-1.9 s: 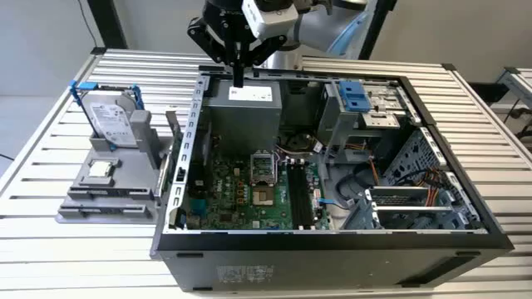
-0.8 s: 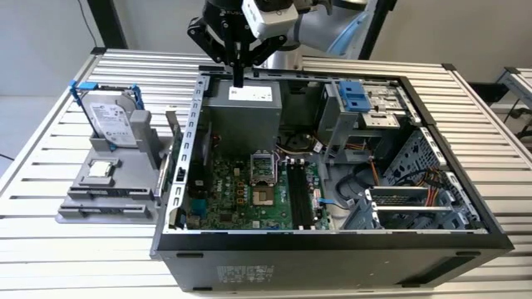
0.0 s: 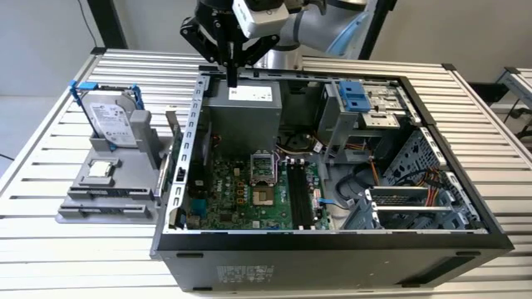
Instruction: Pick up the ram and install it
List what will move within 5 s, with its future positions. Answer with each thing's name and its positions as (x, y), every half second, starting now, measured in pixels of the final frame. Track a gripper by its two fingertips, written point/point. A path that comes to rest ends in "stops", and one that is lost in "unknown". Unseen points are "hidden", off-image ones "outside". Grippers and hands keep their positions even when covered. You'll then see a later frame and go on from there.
gripper: (232, 83)/(232, 83) (221, 83)/(221, 83) (207, 83)/(207, 83) (194, 82)/(194, 82) (182, 82)/(182, 82) (172, 82)/(172, 82) (163, 81)/(163, 81) (152, 81)/(152, 81) (142, 81)/(142, 81) (130, 80)/(130, 80) (115, 80)/(115, 80)

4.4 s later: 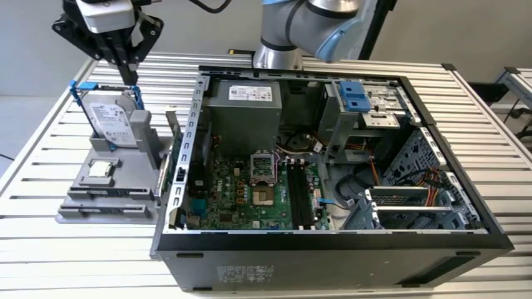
gripper: (132, 80)/(132, 80) (118, 80)/(118, 80) (104, 79)/(104, 79) (92, 79)/(92, 79) (86, 79)/(86, 79) (84, 82)/(84, 82) (79, 90)/(79, 90) (74, 98)/(74, 98) (67, 108)/(67, 108) (62, 116)/(62, 116) (62, 117)/(62, 117)

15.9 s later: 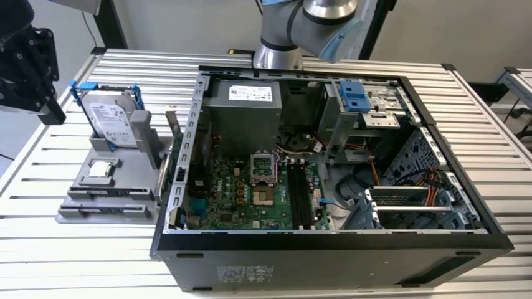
gripper: (55, 119)/(55, 119) (54, 119)/(54, 119) (59, 89)/(36, 138) (58, 89)/(35, 138) (57, 89)/(34, 138) (61, 92)/(34, 140) (64, 97)/(38, 145) (67, 102)/(42, 150) (70, 106)/(46, 155) (71, 109)/(47, 157) (72, 110)/(49, 158)

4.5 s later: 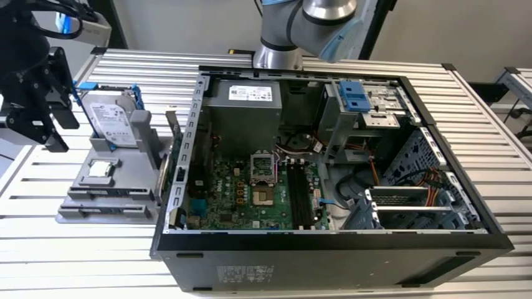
gripper: (71, 109)/(47, 157) (72, 110)/(49, 158) (74, 113)/(51, 161) (77, 118)/(54, 166) (79, 123)/(57, 170) (82, 127)/(61, 175) (85, 131)/(64, 178) (87, 135)/(67, 182) (89, 140)/(70, 186) (92, 144)/(73, 191) (95, 148)/(76, 195)

